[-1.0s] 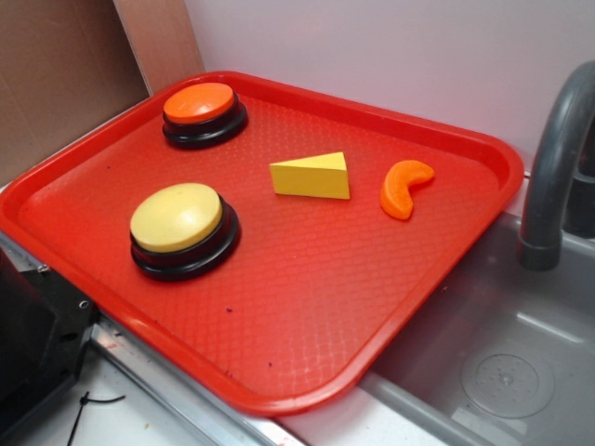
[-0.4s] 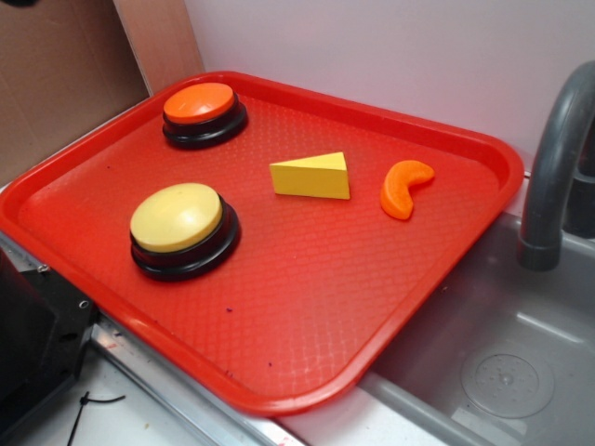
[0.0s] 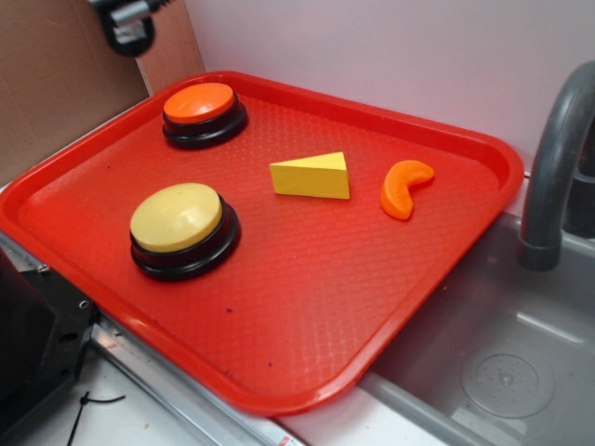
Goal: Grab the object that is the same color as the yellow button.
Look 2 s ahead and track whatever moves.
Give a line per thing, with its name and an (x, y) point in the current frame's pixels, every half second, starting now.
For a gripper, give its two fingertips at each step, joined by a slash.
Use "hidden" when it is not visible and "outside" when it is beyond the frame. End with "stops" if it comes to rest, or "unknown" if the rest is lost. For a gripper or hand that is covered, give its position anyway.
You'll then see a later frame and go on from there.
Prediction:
yellow cheese wedge: (313, 177) (313, 177) (313, 177) (313, 175) (301, 168)
robot's right gripper: (135, 8)/(159, 45) (252, 60)/(270, 109) (319, 131)/(332, 173) (344, 164)/(352, 199) (338, 168)/(345, 193)

